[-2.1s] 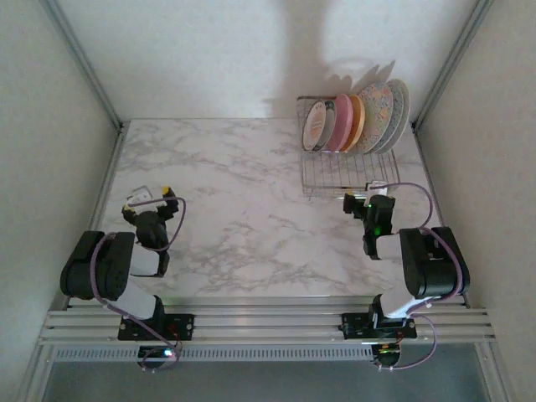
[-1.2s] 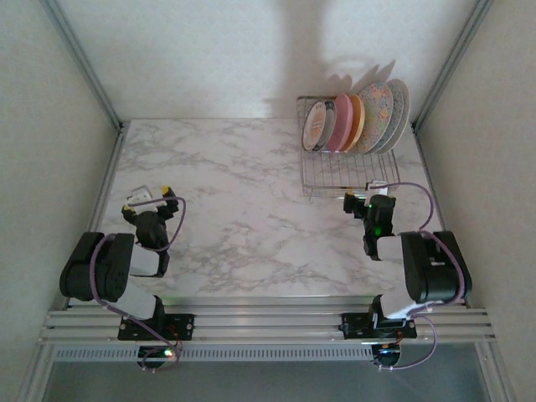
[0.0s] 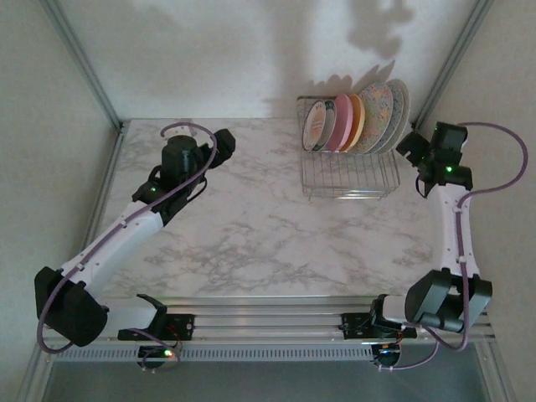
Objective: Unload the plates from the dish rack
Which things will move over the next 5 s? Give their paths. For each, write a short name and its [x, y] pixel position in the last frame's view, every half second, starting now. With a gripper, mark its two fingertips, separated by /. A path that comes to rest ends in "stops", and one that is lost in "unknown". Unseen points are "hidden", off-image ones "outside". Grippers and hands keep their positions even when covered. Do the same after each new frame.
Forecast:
cream plaid plate: [389, 116] [389, 116] [389, 116] [389, 116] [389, 116] [390, 116] [391, 116] [393, 115] [395, 113] [399, 109] [410, 97]
robot's left gripper: [202, 148]/[227, 134] [215, 150]/[240, 141] [215, 145]/[240, 137] [217, 140]/[242, 132] [228, 135]/[251, 128] [230, 134]/[253, 128] stops
robot's right gripper: [409, 145]/[434, 166] [391, 156]/[407, 166] [391, 150]/[403, 156] [392, 144]/[402, 148] [396, 135]/[405, 138] [394, 134]/[401, 136] [392, 133]/[396, 134] [396, 133]/[397, 133] [398, 132]/[399, 132] [403, 127]/[404, 128] [414, 119]/[415, 119]

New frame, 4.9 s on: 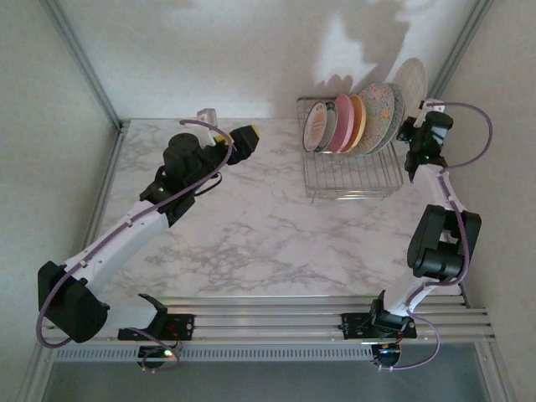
cream plaid plate: [408, 97] [420, 98] [427, 91] [395, 101] [360, 104] [325, 108] [296, 109] [278, 106] [246, 119] [235, 142] [241, 143]
robot's left gripper: [233, 135]/[255, 128] [234, 133]/[256, 127] [240, 133]/[260, 128] [260, 136]/[275, 125] [275, 142]/[285, 127] [276, 142]/[284, 130] [277, 126]/[278, 126] [260, 130]/[260, 129] [226, 143]/[226, 143] [225, 164]/[225, 164] [231, 160]/[231, 159]
robot's right gripper: [412, 119]/[414, 120] [424, 120]/[426, 121] [432, 118]/[433, 118] [404, 128]/[406, 128] [347, 127]/[348, 128] [328, 127]/[328, 128] [323, 125]/[323, 126] [321, 121]/[330, 136] [304, 152]/[332, 146] [290, 160]/[319, 151] [286, 158]/[315, 148]

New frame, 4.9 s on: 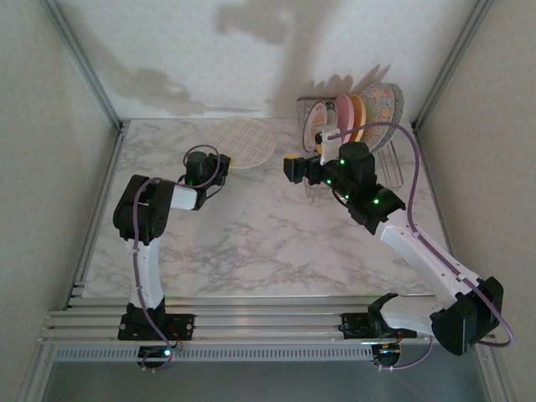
robot's left gripper: [230, 159]/[230, 159] [233, 161]/[233, 161] [234, 165]/[234, 164] [234, 166]/[236, 155] [229, 173]/[235, 156] [223, 180]/[232, 161] [234, 152]/[247, 137] [239, 139]/[254, 128] [242, 135]/[256, 125] stops
robot's right gripper: [287, 157]/[316, 148] [285, 158]/[314, 149] [284, 158]/[312, 149] [284, 159]/[312, 149] [288, 156]/[317, 147] [341, 125]/[374, 126] [393, 122]/[412, 136] [396, 125]/[405, 131] [394, 124]/[399, 127] stops

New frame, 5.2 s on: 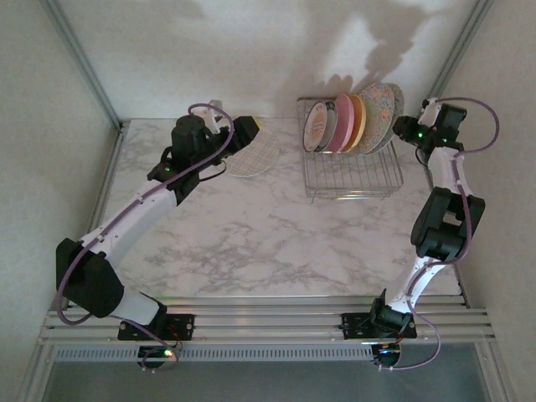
grey speckled plate: [384, 118] [384, 118] [384, 118] [384, 118] [385, 118] [386, 117] [395, 107] [411, 100] [416, 104] [375, 117] [330, 119]
robot's left gripper: [245, 133]/[258, 123] [245, 132]/[258, 122] [246, 132]/[259, 122] [251, 130]/[263, 121] [252, 129]/[264, 120] [252, 130]/[264, 120] [252, 129]/[264, 120] [254, 128]/[265, 119] [278, 138]/[289, 127] [301, 150]/[311, 138] [298, 143]/[303, 135]
robot's right gripper: [396, 124]/[402, 126] [397, 121]/[404, 125] [395, 124]/[399, 128] [391, 122]/[395, 125] [394, 124]/[395, 125] [394, 124]/[395, 125] [406, 114]/[407, 114] [426, 107]/[427, 108] [437, 122]/[438, 122] [387, 138]/[388, 139] [350, 136]/[350, 137]

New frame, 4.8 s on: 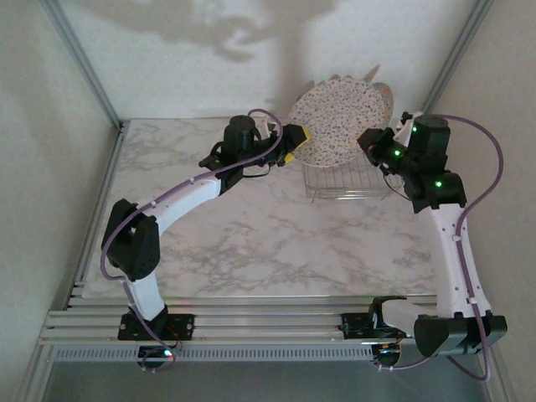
grey speckled plate: [338, 122] [318, 115] [271, 118] [240, 144] [237, 149] [241, 146] [244, 146] stops
robot's left gripper: [300, 149]/[309, 137] [291, 129]/[291, 128] [254, 129]/[254, 128] [217, 157]/[217, 156] [222, 162]/[222, 160] [227, 157]/[227, 156] [230, 157]/[230, 156] [230, 155]/[232, 151] [226, 161]/[233, 148] [220, 168]/[229, 153] [217, 169]/[228, 154]
robot's right gripper: [359, 137]/[360, 138] [344, 134]/[344, 135] [327, 124]/[338, 134] [285, 165]/[307, 160] [283, 162]/[306, 157] [283, 161]/[307, 155] [283, 161]/[307, 156] [282, 162]/[306, 157] [283, 162]/[307, 157] [283, 163]/[307, 159] [287, 162]/[312, 158]

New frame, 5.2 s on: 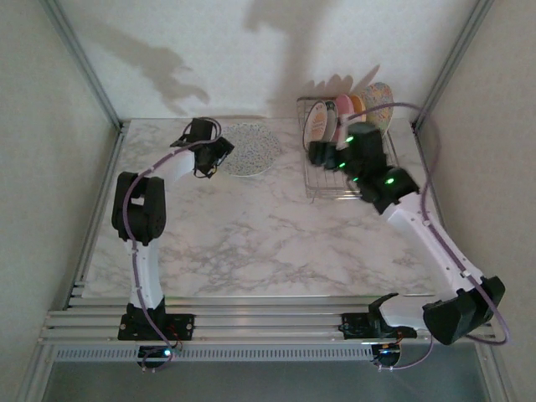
colorful floral plate: [373, 118] [373, 118] [373, 118] [373, 118] [371, 117] [368, 116] [383, 101] [401, 89] [391, 96] [363, 110] [346, 107]
robot's left gripper: [216, 168]/[230, 151] [256, 132]/[272, 120] [269, 138]/[283, 133] [264, 137]/[279, 131] [258, 135]/[273, 129] [257, 137]/[271, 131] [257, 137]/[271, 131] [262, 136]/[277, 129] [288, 135]/[300, 123] [303, 137]/[312, 123] [309, 133]/[315, 122]
robot's right gripper: [315, 146]/[341, 146] [395, 121]/[412, 134] [383, 120]/[396, 127] [380, 121]/[386, 124] [381, 120]/[382, 120] [378, 118]/[379, 118] [395, 104]/[396, 104] [416, 92]/[417, 92] [413, 110]/[414, 111] [383, 125]/[383, 125] [365, 124]/[366, 125]

